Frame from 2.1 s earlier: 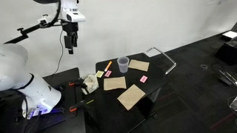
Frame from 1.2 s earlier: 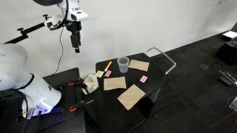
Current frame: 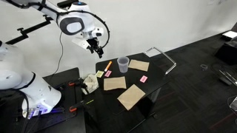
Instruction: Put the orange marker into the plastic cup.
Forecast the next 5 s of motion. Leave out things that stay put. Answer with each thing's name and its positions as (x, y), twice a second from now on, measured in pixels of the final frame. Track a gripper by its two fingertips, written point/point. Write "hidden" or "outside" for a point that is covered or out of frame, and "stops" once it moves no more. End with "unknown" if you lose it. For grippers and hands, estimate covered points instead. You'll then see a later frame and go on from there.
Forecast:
orange marker: (108, 66) (108, 66) (108, 66) (108, 66) (108, 66) (108, 66) (108, 66) (108, 66) (108, 66) (108, 65) (108, 61)
gripper: (101, 57)/(93, 53) (104, 62)/(96, 58) (105, 62)/(97, 58) (107, 61)/(99, 58) (110, 63)/(102, 60) (112, 63)/(104, 61) (114, 63)/(105, 62) (114, 64)/(105, 62) (113, 64)/(108, 63) (112, 64)/(110, 63) (112, 59)/(110, 59)

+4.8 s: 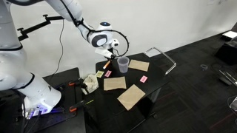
orange marker: (107, 64) (109, 57) (111, 50) (112, 46) (113, 42) (116, 40) (119, 39) (122, 38) (120, 40) (119, 43) (120, 46)
gripper: (111, 62)/(109, 61) (113, 55)/(112, 54) (116, 47)/(115, 46) (119, 40)/(118, 39) (119, 38)/(117, 37) (119, 38)/(118, 38) (123, 37)/(122, 36) (128, 34)/(127, 33) (124, 36)/(125, 35) (120, 40)/(122, 39) (121, 45)/(123, 44)

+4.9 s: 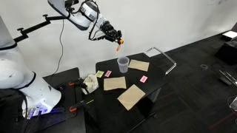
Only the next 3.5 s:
orange marker: (120, 45) (121, 48) (123, 51) (123, 55) (123, 58) (122, 61) (122, 67) (122, 67)
gripper: (120, 44)/(122, 43) (122, 47)/(124, 47) (123, 50)/(125, 49) (125, 52)/(127, 52) (124, 56)/(126, 55) (122, 57)/(125, 56) (117, 56)/(127, 53) (115, 48)/(127, 44)

